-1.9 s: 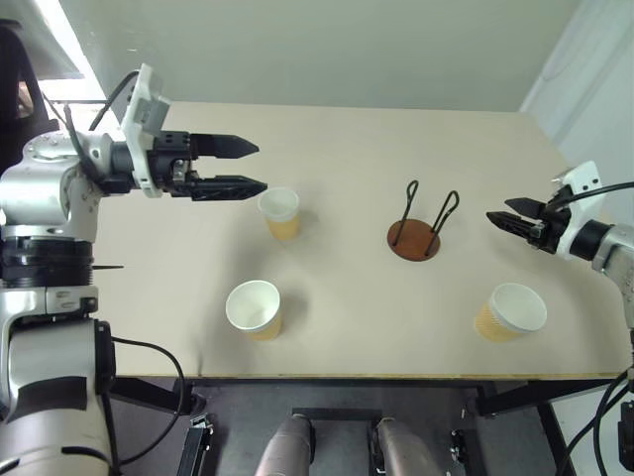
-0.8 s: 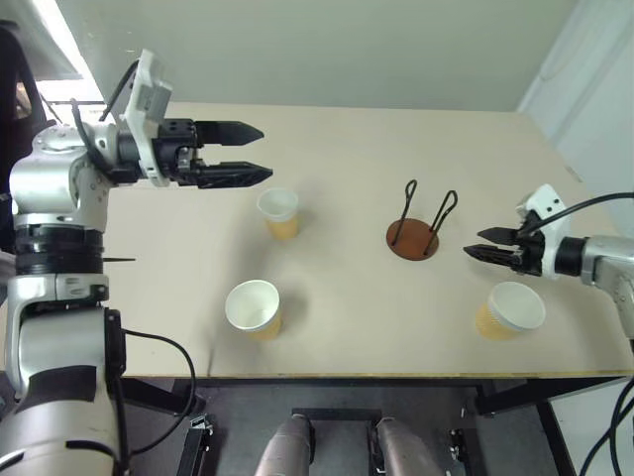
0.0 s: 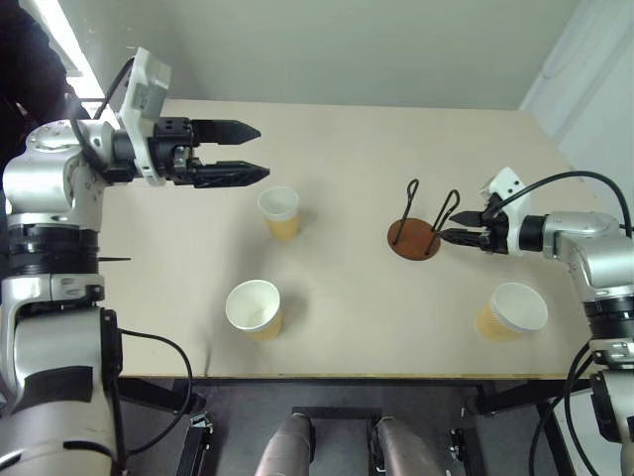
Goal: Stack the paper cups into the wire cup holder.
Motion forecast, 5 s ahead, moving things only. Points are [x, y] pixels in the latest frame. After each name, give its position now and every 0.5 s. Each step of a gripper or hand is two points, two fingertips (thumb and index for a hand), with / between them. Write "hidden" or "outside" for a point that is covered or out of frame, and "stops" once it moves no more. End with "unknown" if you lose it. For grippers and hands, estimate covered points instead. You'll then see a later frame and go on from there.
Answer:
wire cup holder with wooden base: [418, 229] [417, 228] [411, 232] [393, 248] [380, 261] stops
left gripper: [261, 135]/[269, 173] [261, 135]/[269, 173] [258, 140]/[266, 176] [256, 148]/[262, 183] [257, 162]/[260, 198] [264, 189]/[263, 227] [268, 195]/[265, 234] [274, 191]/[272, 231] [271, 153]/[280, 194] [259, 155]/[263, 201] [260, 180]/[254, 224]
right gripper: [449, 218]/[435, 233] [434, 218]/[425, 232] [423, 225]/[419, 233] [406, 240]/[404, 245] [393, 252]/[391, 258] [391, 254]/[389, 260] [392, 243]/[392, 274] [406, 234]/[403, 272] [436, 190]/[426, 230] [459, 166]/[445, 206] [463, 165]/[449, 204]
human hand on the left: outside outside outside outside outside outside outside [55, 159]/[49, 174] [53, 165]/[45, 181] [53, 167]/[44, 184] [65, 171]/[57, 187]

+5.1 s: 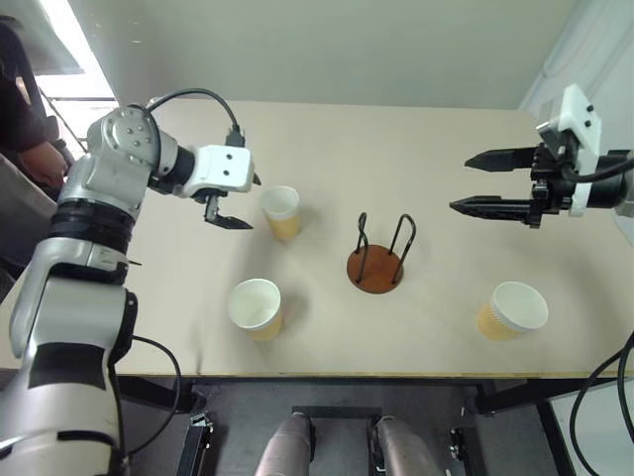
wire cup holder with wooden base: [377, 260] [377, 260] [380, 259] [382, 259] [387, 259] [392, 259] stops
yellow and white paper cup: [280, 213] [282, 212] [277, 211] [297, 194] [350, 175] [400, 165] [408, 180] [411, 182] [405, 179] [401, 189] [399, 208]
yellow and white paper cup: [511, 311] [511, 311] [514, 310] [517, 310] [523, 312] [530, 312] stops
yellow and white paper cup: [256, 309] [257, 308] [259, 307] [261, 306] [266, 305] [271, 303] stops
left gripper: [262, 184]/[254, 228] [268, 193]/[261, 234] [273, 210]/[269, 228] [295, 206]/[293, 213] [344, 188]/[342, 196] [390, 178]/[388, 186] [398, 193]/[395, 200] [401, 194]/[398, 202] [395, 192]/[392, 200] [391, 200]/[387, 208] [379, 182]/[374, 202]
right gripper: [464, 165]/[449, 204] [465, 163]/[450, 203] [457, 175]/[447, 220] [458, 181]/[451, 229] [466, 186]/[461, 232] [473, 191]/[469, 236] [475, 195]/[472, 239] [477, 198]/[474, 242] [478, 197]/[475, 242] [478, 196]/[474, 240] [479, 208]/[474, 250]
human hand on the left: [67, 173]/[60, 187] [70, 170]/[64, 185] [72, 168]/[67, 185] [65, 167]/[61, 183] [44, 164]/[40, 180] [20, 159]/[16, 175] [52, 150]/[45, 166] [77, 117]/[88, 129] [80, 121]/[81, 137] [75, 127]/[79, 139] [68, 132]/[71, 147]

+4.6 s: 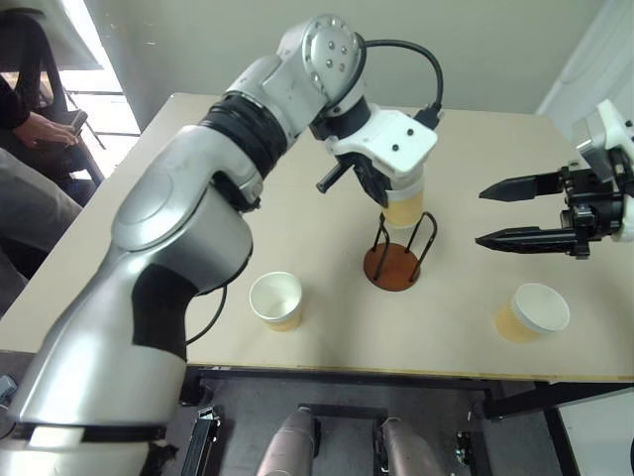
yellow and white paper cup: [401, 189] [399, 212] [397, 235] [398, 249] [396, 249] [394, 249] stops
yellow and white paper cup: [532, 312] [532, 312] [531, 312] [532, 313] [530, 312] [527, 311] [520, 291] [509, 210] [462, 184] [415, 201] [403, 219]
yellow and white paper cup: [276, 300] [276, 302] [275, 303] [275, 303] [274, 303] [272, 304] [271, 305] [266, 307] stops
left gripper: [391, 200]/[387, 208] [376, 177]/[371, 201] [361, 155]/[355, 193] [330, 140]/[325, 185] [326, 146]/[322, 190] [322, 151]/[318, 194] [314, 156]/[311, 198] [300, 158]/[299, 198] [300, 162]/[298, 203] stops
right gripper: [478, 196]/[474, 240] [480, 211]/[474, 253] [481, 225]/[474, 266] [484, 253]/[479, 292] [498, 275]/[496, 311] [511, 297]/[513, 330] [518, 290]/[517, 310] [515, 220]/[508, 232] [468, 196]/[460, 208] [424, 210]/[417, 223] [411, 222]/[410, 237]
human hand on the left: [73, 129]/[76, 142] [66, 132]/[70, 149] [60, 136]/[64, 156] [53, 131]/[58, 147] [51, 137]/[44, 152] [49, 143]/[30, 157] [46, 147]/[20, 160] [41, 147]/[17, 162] [40, 146]/[22, 159] stops

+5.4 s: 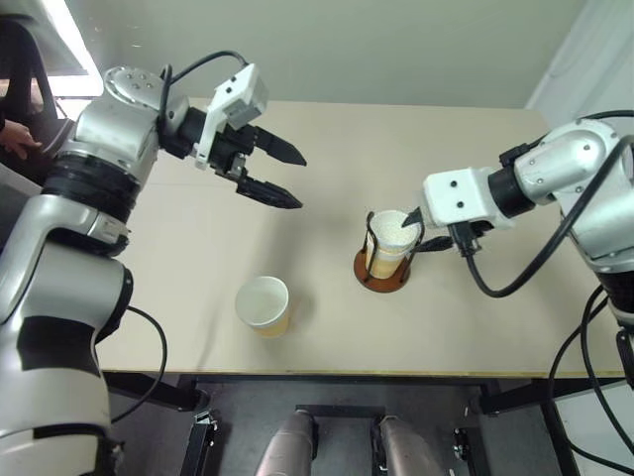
wire cup holder with wooden base: [387, 258] [387, 258] [384, 259] [387, 258] [387, 258] [387, 258] [390, 258] [393, 260] [397, 260] stops
yellow and white paper cup: [389, 250] [389, 250] [386, 250] [388, 250] [389, 250] [389, 250] [392, 250] [396, 252] [400, 252] stops
yellow and white paper cup: [392, 241] [391, 243] [388, 243] [390, 243] [391, 243] [391, 242] [395, 242] [399, 245] [403, 245] stops
yellow and white paper cup: [263, 306] [264, 306] [262, 306] [264, 306] [265, 303] [283, 265] [294, 197] [345, 190] [373, 174] [386, 184] [394, 204]
left gripper: [306, 165]/[303, 206] [309, 174]/[301, 218] [298, 237]/[272, 278] [294, 265]/[266, 299] [290, 289]/[276, 304] [300, 241]/[297, 248] [306, 167]/[306, 175] [363, 161]/[361, 169] [392, 144]/[390, 152] [404, 154]/[402, 162] [413, 175]/[410, 184]
right gripper: [401, 226]/[410, 251] [409, 175]/[407, 203] [455, 194]/[454, 222] [461, 192]/[459, 220] [465, 199]/[463, 227] [477, 186]/[475, 213] [482, 181]/[485, 210] [494, 194]/[499, 223] [499, 196]/[505, 225] stops
human hand on the left: [41, 145]/[26, 158] [41, 143]/[26, 156] [40, 146]/[26, 158] [44, 145]/[29, 157] [47, 144]/[32, 157] [46, 145]/[32, 158] [42, 129]/[30, 145] [47, 137]/[32, 151] [53, 138]/[37, 152] [57, 138]/[43, 150] [61, 137]/[46, 149]

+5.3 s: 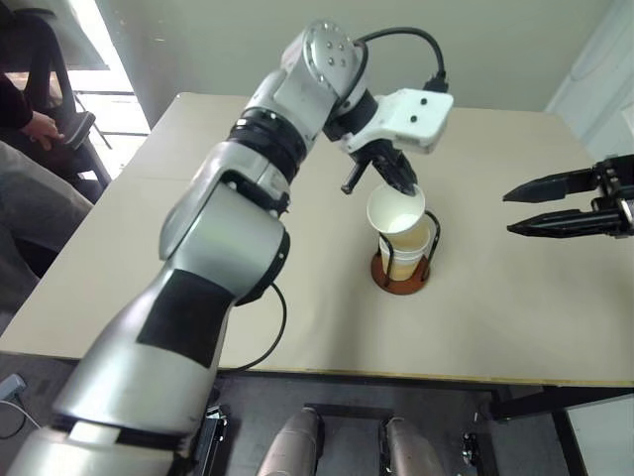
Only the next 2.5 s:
yellow and white paper cup: [399, 216] [416, 225] [417, 226] [413, 228] [410, 230] [406, 230]
left gripper: [418, 187]/[415, 196] [435, 175]/[413, 215] [442, 145]/[416, 195] [379, 148]/[366, 192] [299, 159]/[303, 196] [230, 163]/[248, 194]
right gripper: [502, 199]/[506, 228] [510, 206]/[514, 235] [513, 207]/[517, 236] [505, 201]/[504, 225] [495, 193]/[488, 211] [487, 184]/[475, 197]
human hand on the left: [63, 137]/[49, 149] [62, 134]/[49, 148] [111, 160]/[92, 160] [89, 194]/[73, 196] [47, 229]/[36, 238] [12, 258]/[12, 275]

